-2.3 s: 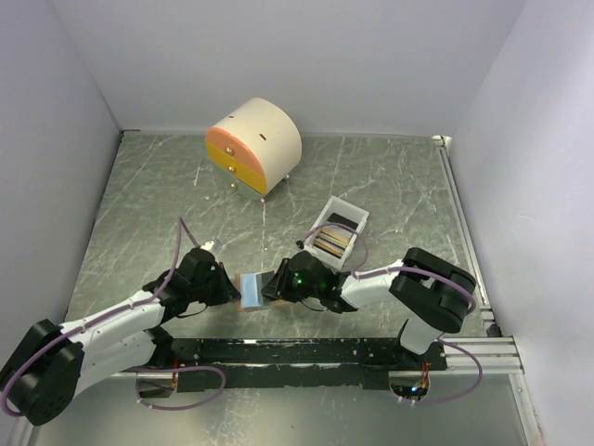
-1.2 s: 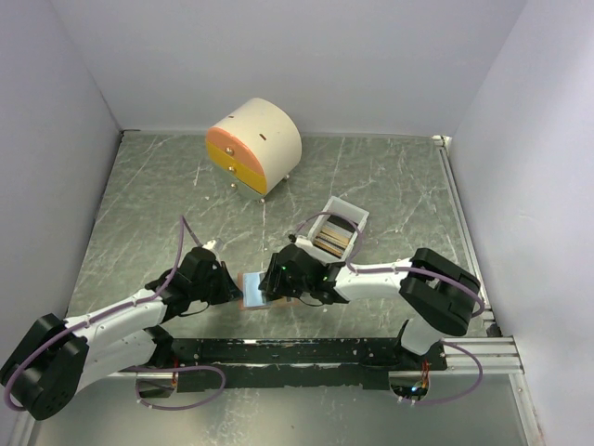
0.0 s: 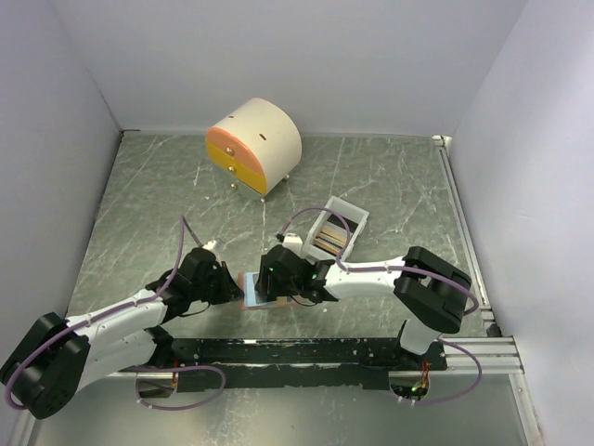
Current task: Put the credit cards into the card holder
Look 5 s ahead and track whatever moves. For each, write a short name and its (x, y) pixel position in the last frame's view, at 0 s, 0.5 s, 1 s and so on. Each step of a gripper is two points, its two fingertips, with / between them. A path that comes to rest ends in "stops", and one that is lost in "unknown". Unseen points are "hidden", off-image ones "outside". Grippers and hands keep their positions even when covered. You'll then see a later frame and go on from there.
robot's left gripper: (243, 293)/(243, 293) (243, 294)/(243, 294) (244, 293)/(244, 293) (245, 292)/(245, 292) (244, 292)/(244, 292) (245, 292)/(245, 292) (241, 287)/(244, 286) (241, 275)/(245, 275) stops
robot's right gripper: (258, 287)/(275, 287) (261, 292)/(273, 291) (259, 294)/(270, 292) (255, 296)/(273, 289) (254, 290)/(272, 283) (254, 292)/(270, 282) (293, 249)/(311, 240) (331, 239)/(347, 228) (326, 239)/(341, 224) (335, 233)/(347, 220) (341, 222)/(348, 215)

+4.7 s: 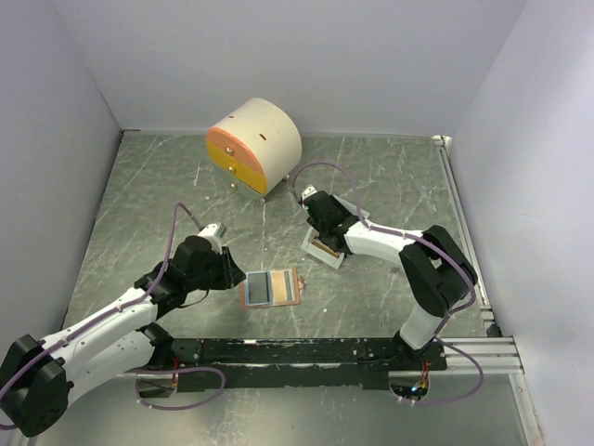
orange credit card with black stripe: hidden hidden hidden hidden hidden hidden hidden (282, 241) (272, 249) (266, 260) (261, 273)
robot's left gripper: (240, 275)/(245, 275) (240, 274)/(244, 274) (240, 275)/(244, 275) (239, 277)/(244, 277) (239, 277)/(243, 277) (242, 275)/(249, 275) (252, 264)/(259, 263) (258, 251)/(264, 249) (264, 247)/(264, 247) (262, 255)/(262, 255) (256, 269)/(256, 269)
robot's right gripper: (338, 227)/(348, 217) (339, 222)/(346, 215) (337, 223)/(344, 215) (339, 218)/(342, 216) (337, 217)/(338, 216) (336, 215)/(337, 214) (319, 215)/(320, 214) (290, 239)/(290, 239) (281, 247)/(281, 247) (284, 251)/(291, 252) (291, 259)/(303, 259)

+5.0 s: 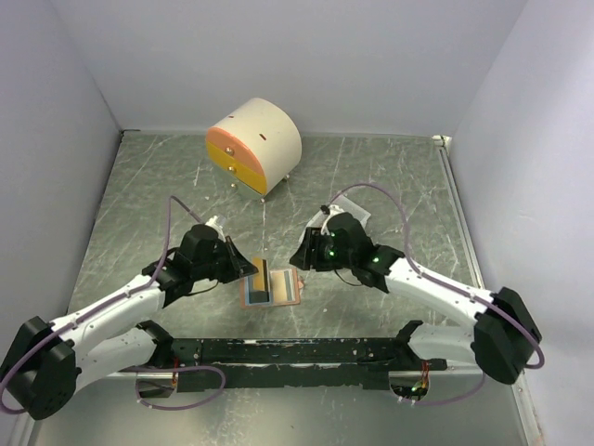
orange credit card with black stripe: (261, 274) (262, 284) (264, 289) (265, 290) (266, 289) (266, 287) stops
robot's left gripper: (257, 269)/(257, 269) (257, 279)/(257, 279) (261, 284)/(261, 284) (263, 286)/(263, 286) (263, 285)/(263, 285) stops
robot's right gripper: (291, 260)/(303, 260) (289, 277)/(302, 273) (296, 281)/(305, 278) (301, 287)/(307, 285) (302, 289)/(307, 287) (302, 290)/(307, 288) (302, 289)/(306, 288) (301, 290)/(304, 290) (300, 291)/(303, 290) (297, 293)/(299, 292) (296, 293)/(298, 292)

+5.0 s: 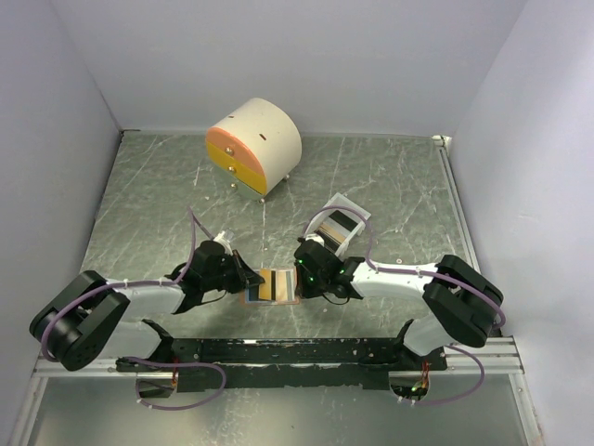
brown card holder with blue sleeves: (272, 286) (272, 286) (269, 287) (262, 287) (258, 284) stops
black credit card: (258, 286) (258, 286) (255, 286) (248, 286) (245, 283) stops
robot's left gripper: (263, 280)/(263, 280) (265, 282)/(265, 282) (268, 283)/(269, 282) (259, 283)/(266, 280) (254, 273)/(263, 270) (250, 275)/(261, 272) (260, 276)/(260, 276) (261, 280)/(265, 279) (250, 274)/(261, 271) (251, 276)/(262, 274) (259, 279)/(266, 277)
robot's right gripper: (296, 293)/(298, 292) (296, 293)/(298, 292) (295, 294)/(297, 294) (293, 296)/(295, 295) (294, 294)/(297, 294) (293, 292)/(295, 292) (286, 286)/(287, 286) stops

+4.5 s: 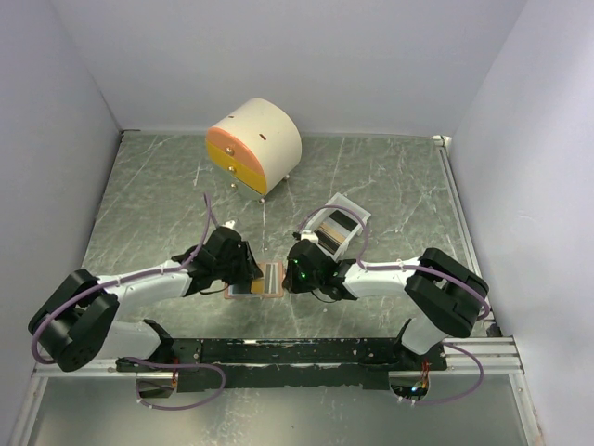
black credit card: (241, 280) (244, 282) (247, 285) (249, 286) (249, 286) (253, 284) (260, 282) hidden hidden hidden hidden
orange credit card with black stripe: (260, 279) (265, 281) (271, 283) (273, 283) (273, 283) (275, 283) (276, 282) hidden hidden hidden hidden
robot's left gripper: (252, 276)/(262, 274) (259, 279)/(267, 277) (262, 282)/(272, 279) (241, 281)/(259, 276) (237, 283)/(255, 277) (240, 283)/(257, 278) (247, 281)/(263, 276) (261, 276)/(275, 272) (265, 269)/(268, 269) (243, 270)/(253, 268) (235, 269)/(248, 266)
robot's right gripper: (283, 284)/(285, 284) (283, 284)/(285, 284) (292, 286)/(294, 286) (290, 283)/(298, 282) (288, 284)/(296, 283) (285, 285)/(293, 284) (283, 286)/(291, 285) (290, 285)/(298, 284) (306, 254)/(317, 252) (313, 228)/(327, 223) (323, 235)/(338, 224)

